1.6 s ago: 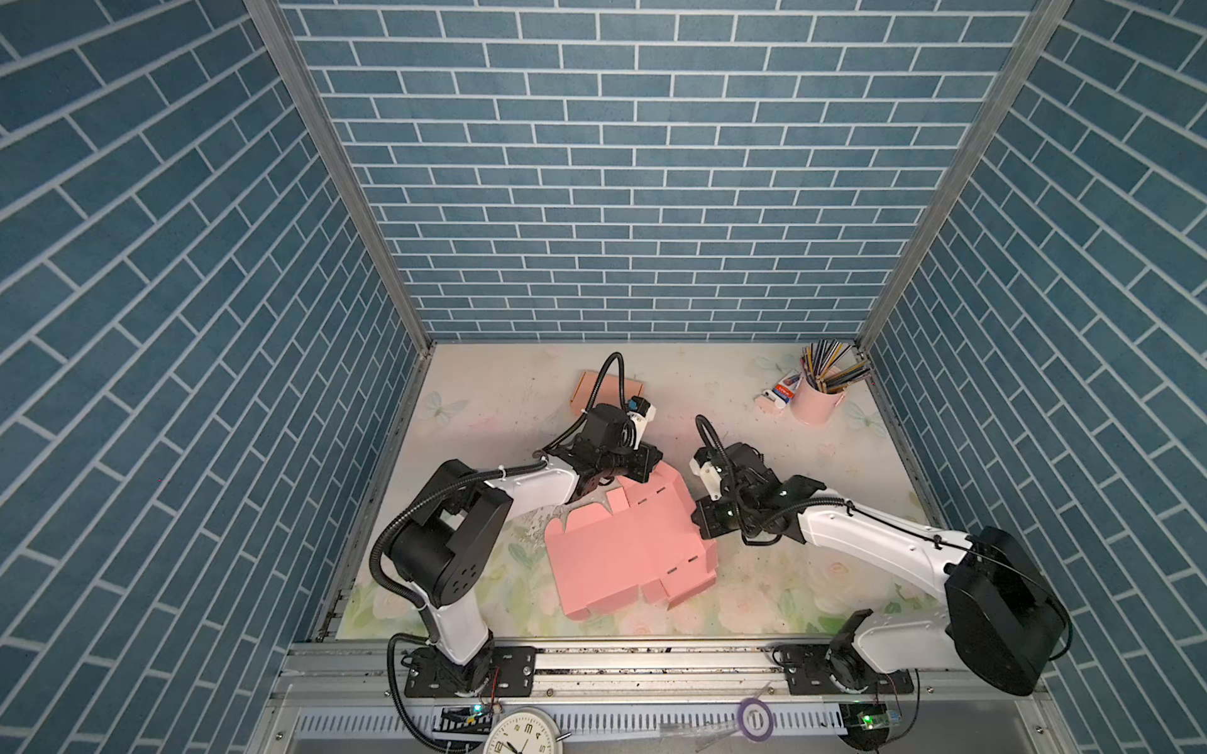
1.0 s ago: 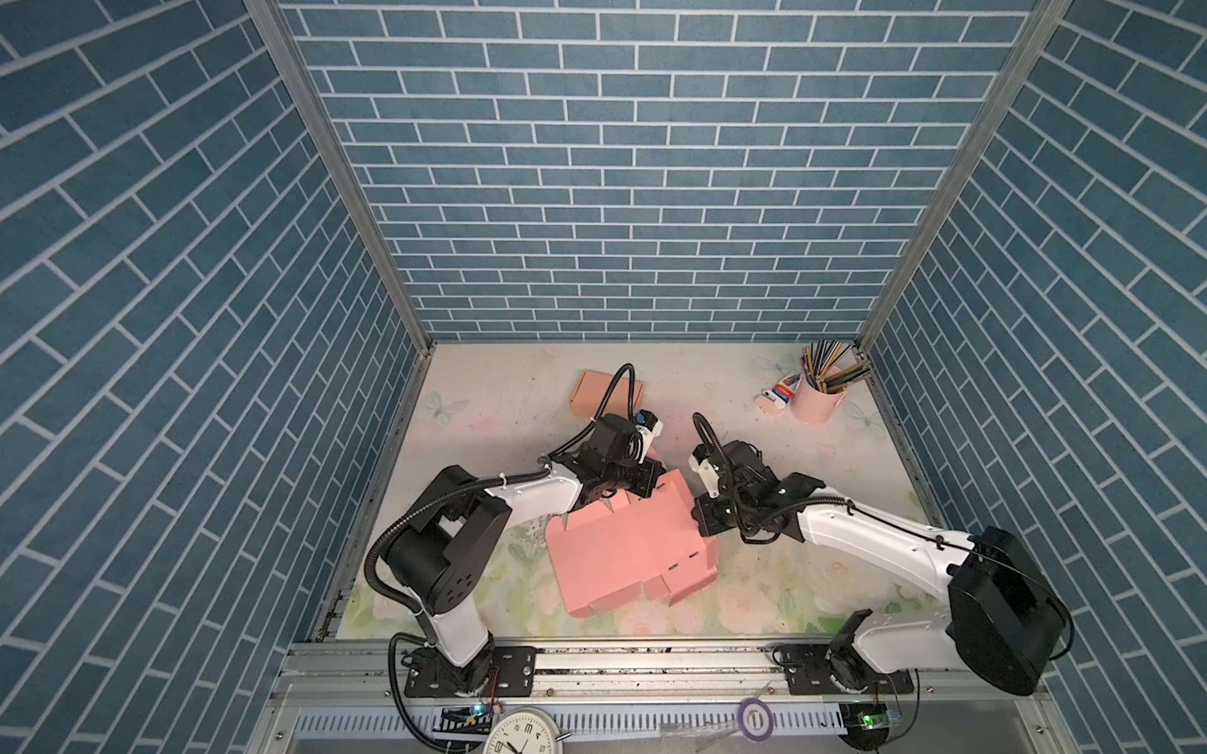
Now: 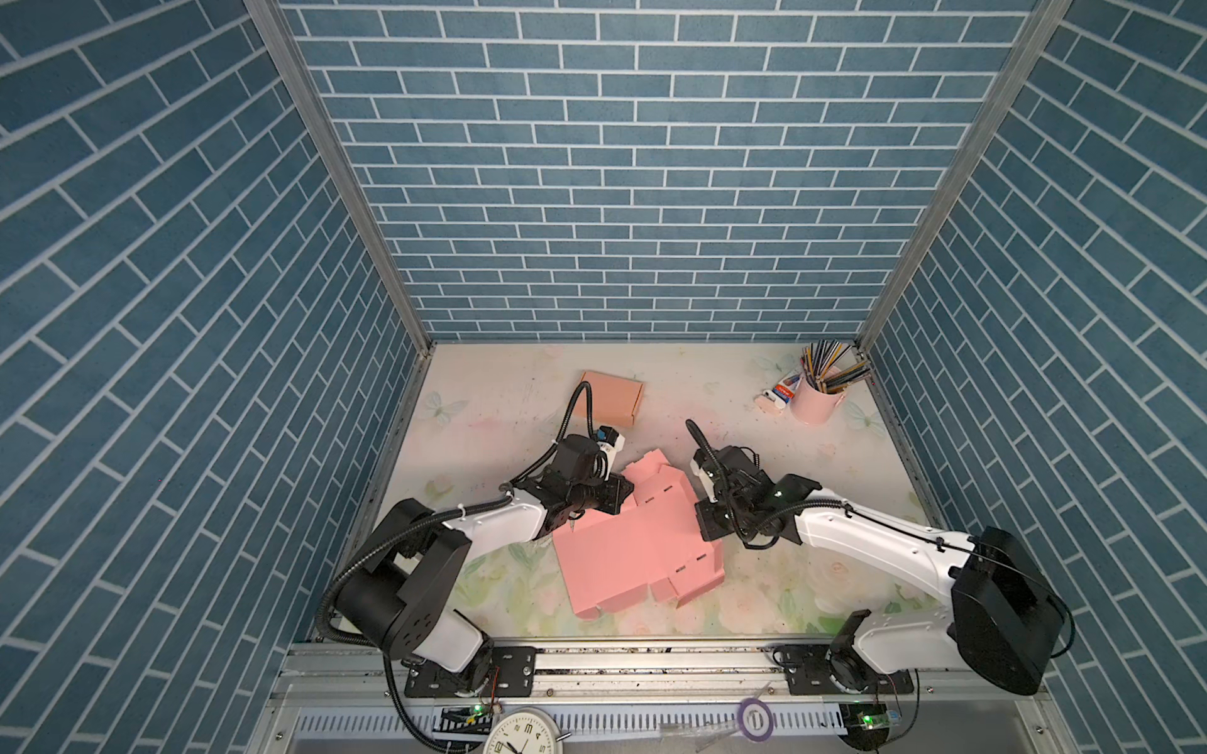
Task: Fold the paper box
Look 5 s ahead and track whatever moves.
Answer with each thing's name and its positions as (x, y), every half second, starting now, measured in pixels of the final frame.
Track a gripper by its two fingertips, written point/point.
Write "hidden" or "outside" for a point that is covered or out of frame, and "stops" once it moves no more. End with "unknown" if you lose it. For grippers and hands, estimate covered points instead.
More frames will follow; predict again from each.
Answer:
robot's left gripper: (628, 486)/(633, 487) (618, 487)/(634, 491) (622, 492)/(642, 496) (621, 486)/(641, 490) (622, 485)/(642, 490) (631, 487)/(646, 491) (643, 501)/(656, 506) (646, 505)/(659, 511) (627, 477)/(640, 480) (617, 436)/(630, 436) (626, 445)/(639, 445)
robot's right gripper: (700, 517)/(700, 517) (704, 516)/(705, 516) (707, 517)/(707, 517) (707, 517)/(707, 517) (707, 517)/(707, 517) (707, 517)/(708, 517) (710, 518)/(711, 517) (715, 513)/(715, 513) (719, 510)/(719, 510) (708, 503)/(708, 503) (709, 494)/(709, 493)

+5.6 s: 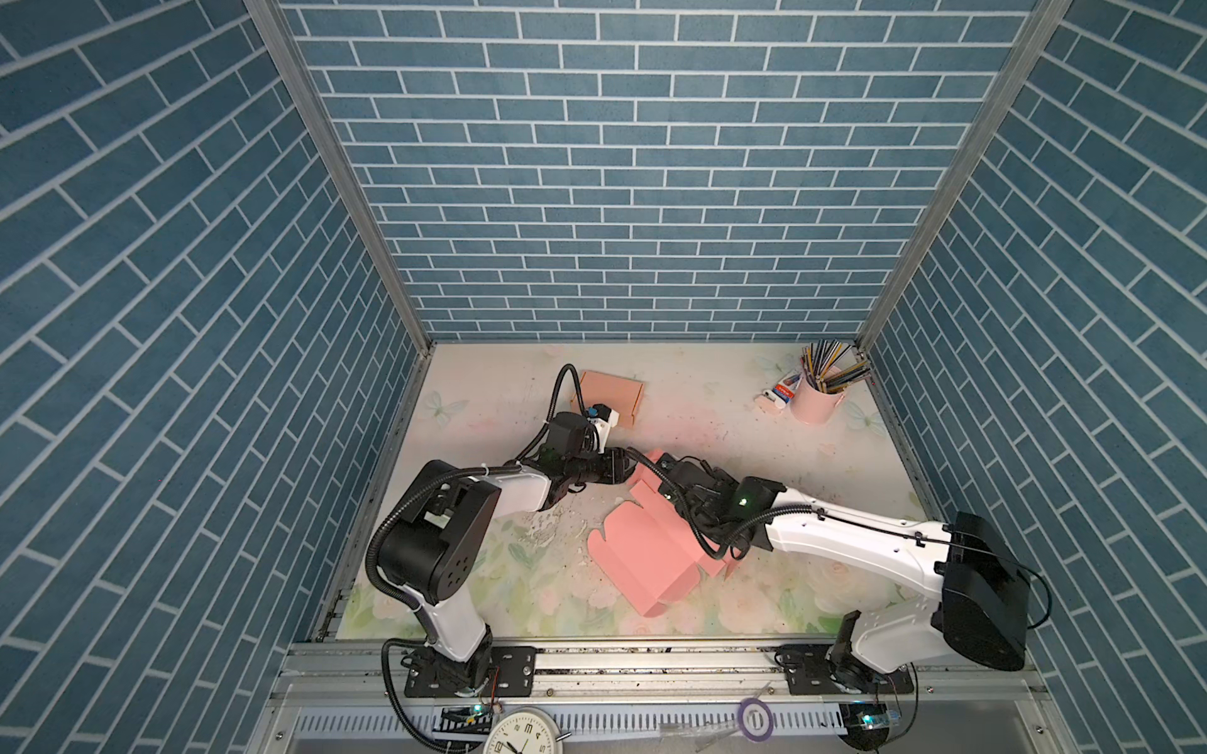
pink paper box: (658, 537) (658, 545) (656, 556) (663, 562) (668, 564) (671, 565) (671, 565) (667, 566) (656, 569) stops
robot's left gripper: (629, 461)/(642, 462) (636, 474)/(648, 476) (629, 503)/(641, 506) (626, 513)/(641, 520) (623, 517)/(640, 528) (624, 514)/(642, 528) (632, 518)/(644, 528) (635, 515)/(641, 520) stops
robot's right gripper: (708, 490)/(709, 489) (703, 489)/(703, 488) (698, 498)/(699, 497) (692, 508)/(692, 507) (687, 516)/(687, 515) (682, 523)/(682, 523) (681, 524)/(681, 523) (672, 532)/(673, 527) (651, 540)/(664, 523) (670, 486)/(684, 480) (660, 497)/(672, 494)

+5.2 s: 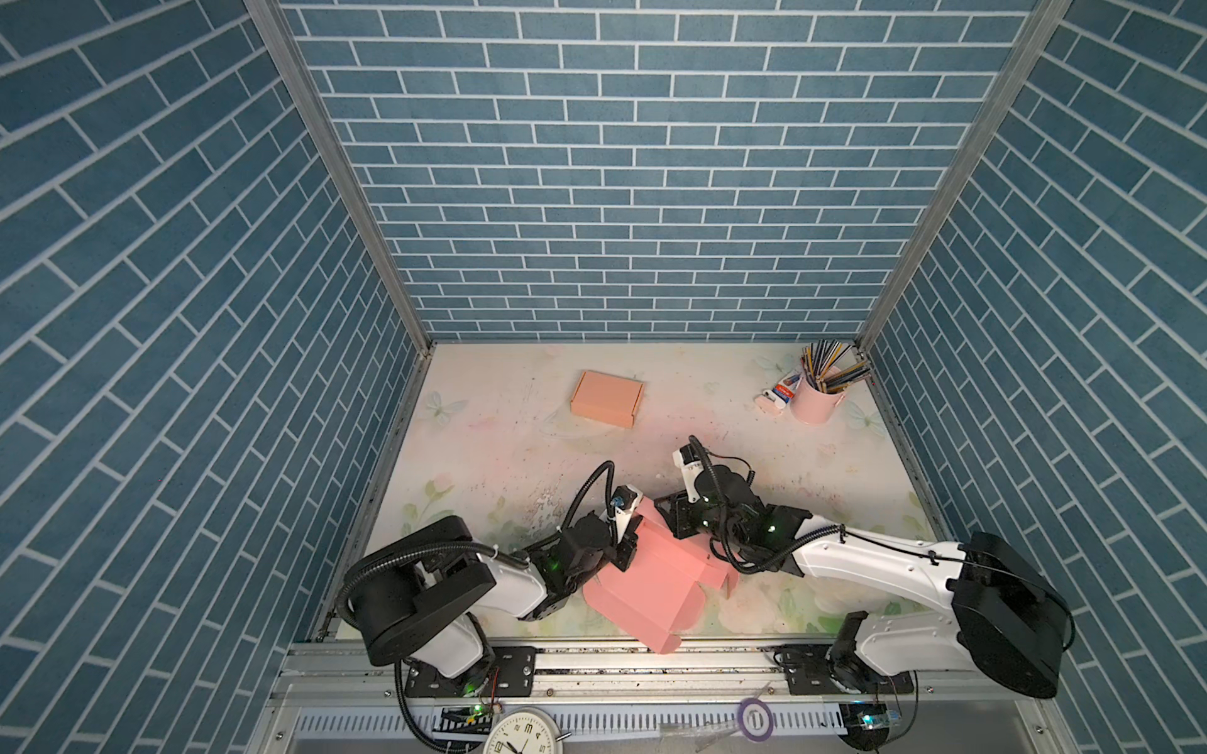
robot's left gripper: (637, 514)/(642, 517) (636, 512)/(640, 515) (635, 511)/(640, 516) (631, 516)/(639, 521) (635, 514)/(640, 518) (637, 507)/(640, 509) (629, 501)/(632, 502) (618, 495)/(621, 496) stops
robot's right gripper: (656, 502)/(667, 500) (647, 511)/(657, 509) (648, 515)/(657, 513) (654, 513)/(662, 512) (660, 513)/(668, 513) (664, 513)/(672, 513) (673, 504)/(683, 502) (696, 503)/(697, 503) (702, 515)/(703, 515) (701, 518)/(701, 518) (689, 514)/(690, 513)

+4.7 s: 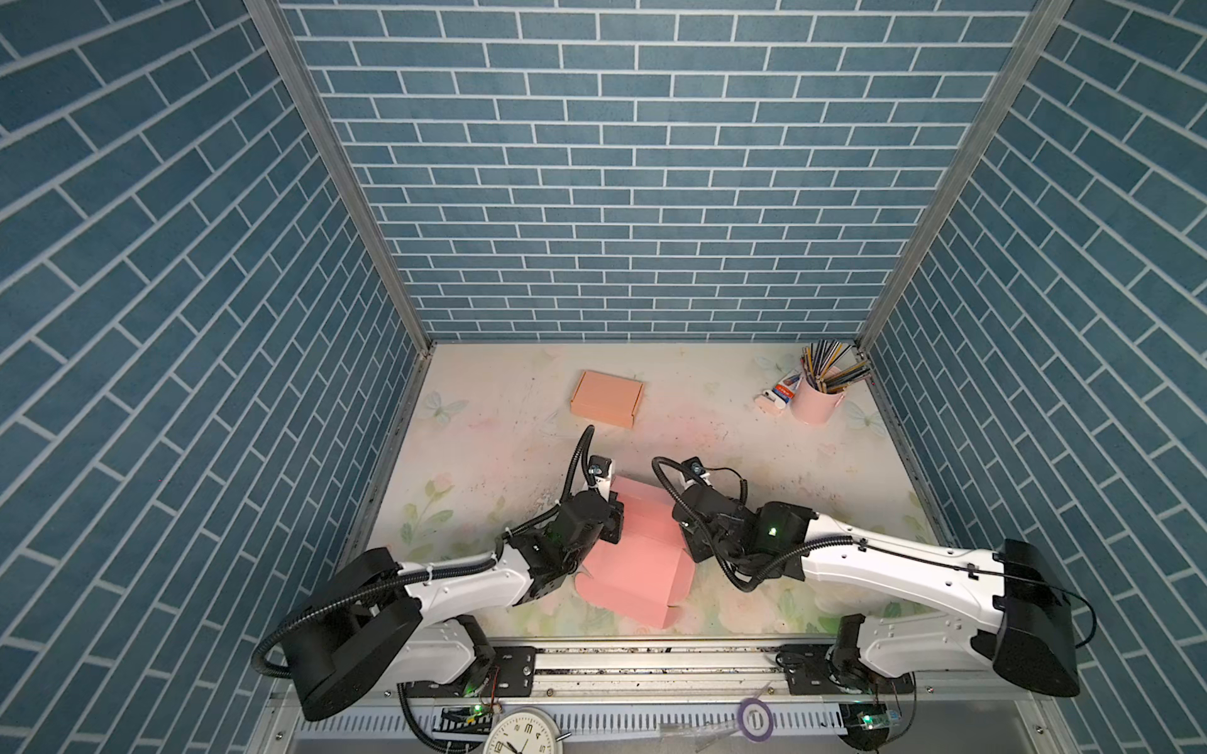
pink paper box: (641, 552) (645, 554) (639, 530) (633, 506) (637, 505) (641, 508) (643, 509) (626, 498) (626, 509) (625, 516) (622, 521)
robot's left gripper: (613, 490)/(616, 491) (614, 495)/(617, 496) (596, 479)/(598, 479) (577, 462)/(579, 462) (589, 454)/(591, 454) (599, 453)/(601, 453) (598, 453)/(600, 453) (577, 454)/(578, 453) (578, 464)/(579, 463) (581, 470)/(582, 469) (583, 474)/(584, 473)
robot's right gripper: (695, 517)/(696, 517) (685, 509)/(688, 507) (697, 506)/(716, 497) (708, 506)/(727, 496) (693, 499)/(707, 489) (683, 489)/(696, 477) (680, 490)/(693, 478) (696, 498)/(710, 486) (697, 476)/(714, 466) (675, 479)/(689, 470) (660, 485)/(671, 477)

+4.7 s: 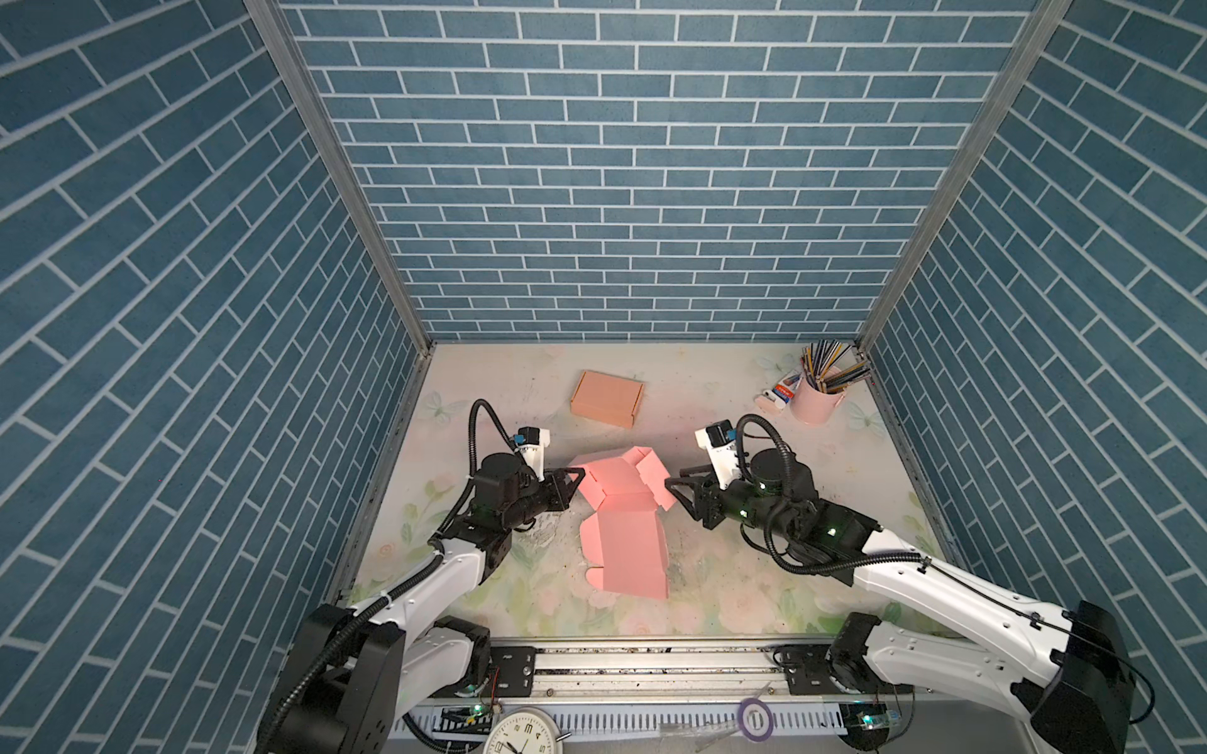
pink paper box: (624, 518) (621, 522) (621, 524) (629, 528) (638, 531) (649, 535) stops
robot's left gripper: (582, 472)/(584, 472) (583, 476)/(584, 475) (581, 481)/(583, 481) (585, 486)/(586, 486) (594, 489)/(597, 488) (601, 492)/(603, 491) (602, 492)/(604, 492) (602, 490)/(604, 490) (603, 490)/(605, 490) (602, 484)/(604, 484) (611, 482)/(613, 482)
robot's right gripper: (667, 481)/(680, 473) (652, 481)/(662, 474) (636, 481)/(648, 475) (640, 481)/(653, 476) (663, 476)/(667, 475) (674, 481)/(681, 478) (679, 479)/(683, 478) (681, 478)/(683, 477) (676, 484)/(691, 479) (679, 491)/(704, 483) (708, 508)/(730, 500)

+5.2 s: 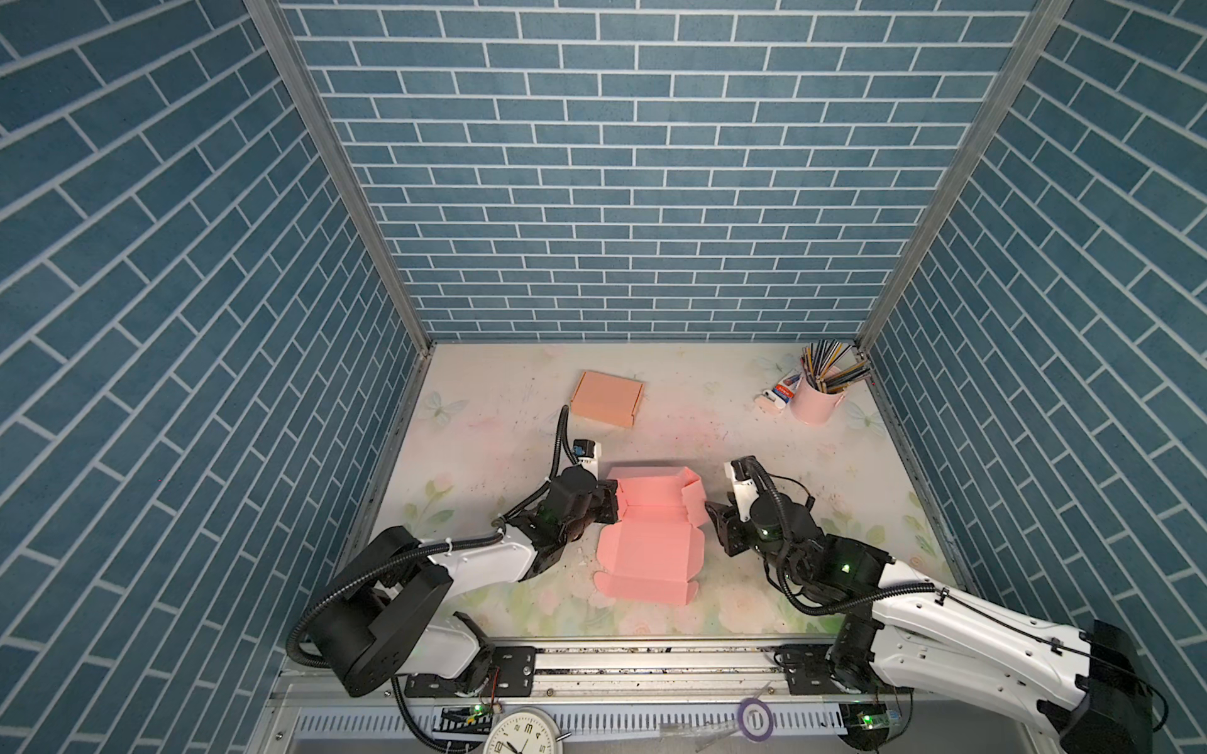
robot's left gripper: (614, 483)/(616, 483) (617, 483)/(619, 483) (617, 485)/(619, 485) (618, 488)/(620, 488) (621, 490)/(623, 490) (624, 491)/(626, 491) (626, 494)/(628, 494) (625, 490)/(628, 490) (631, 482)/(633, 482) (637, 489)/(643, 491) (625, 501)/(638, 507)
robot's right gripper: (706, 504)/(727, 496) (695, 505)/(705, 500) (681, 486)/(692, 482) (691, 480)/(696, 479) (698, 481)/(702, 480) (699, 477)/(701, 477) (700, 482)/(709, 481) (686, 487)/(708, 484) (684, 494)/(719, 485) (681, 490)/(716, 477) (663, 494)/(694, 477)

